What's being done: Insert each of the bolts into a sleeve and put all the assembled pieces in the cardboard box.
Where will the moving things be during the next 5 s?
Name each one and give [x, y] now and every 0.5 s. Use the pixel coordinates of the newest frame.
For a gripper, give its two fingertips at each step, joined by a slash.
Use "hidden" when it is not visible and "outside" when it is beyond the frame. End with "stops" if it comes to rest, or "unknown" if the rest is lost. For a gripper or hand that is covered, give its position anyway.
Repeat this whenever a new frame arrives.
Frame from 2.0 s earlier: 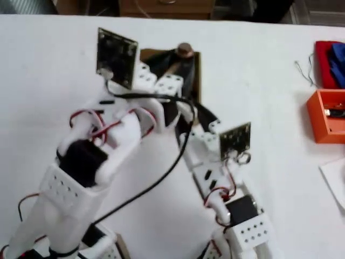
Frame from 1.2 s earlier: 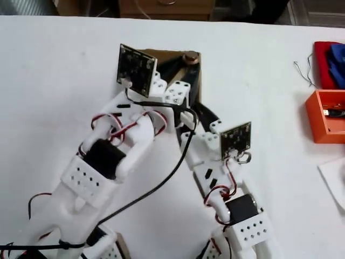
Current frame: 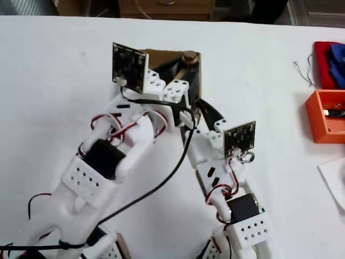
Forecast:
copper-colored hex bolt: [189, 63] [188, 65] [189, 65] [190, 66] [190, 74] [188, 85] [190, 95] [190, 96] [180, 64] [167, 68] [157, 78]
black cylindrical sleeve: hidden hidden hidden hidden hidden hidden [190, 99] [190, 98] [180, 63] hidden hidden
left gripper: [184, 58]/[196, 63] [183, 60]/[195, 65] [184, 60]/[196, 65] [184, 61]/[196, 67] [184, 70]/[196, 74] [183, 81]/[195, 86] [182, 88]/[207, 97] [132, 63]/[148, 72] [86, 123]/[96, 136] [73, 148]/[85, 160] [71, 155]/[84, 165]
right gripper: [185, 102]/[197, 99] [184, 103]/[196, 100] [184, 103]/[196, 100] [184, 103]/[196, 99] [184, 102]/[196, 99] [184, 102]/[196, 99] [185, 103]/[197, 100] [185, 100]/[197, 97] [174, 67]/[186, 65] [161, 69]/[172, 67] [152, 78]/[163, 76]

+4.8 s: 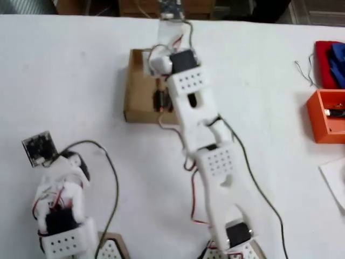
copper-colored hex bolt: [158, 76] [155, 81] [155, 93] [148, 95] [148, 99] [150, 100] [151, 100] stops
right gripper: [153, 76]/[164, 74] [150, 81]/[161, 79] [150, 92]/[161, 91] [143, 94]/[154, 93] [142, 98]/[154, 97] [144, 99]/[156, 98] [146, 100]/[157, 99] [146, 100]/[158, 99] [146, 99]/[159, 98] [146, 94]/[161, 93] [157, 83]/[172, 83]

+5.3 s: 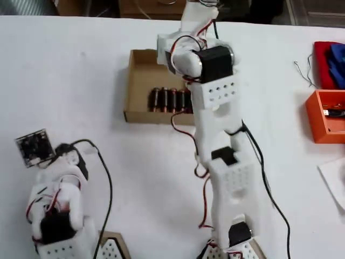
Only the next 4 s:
left gripper: [63, 146]/[78, 155] [74, 168]/[88, 172] [80, 175]/[93, 178] [82, 180]/[95, 182] [83, 180]/[96, 182] [87, 182]/[99, 183] stops
right gripper: [173, 72]/[188, 73] [217, 108]/[230, 107] [233, 128]/[246, 126] [253, 148]/[266, 149] [243, 188]/[255, 186] [232, 193]/[245, 194] [220, 196]/[233, 195] stops

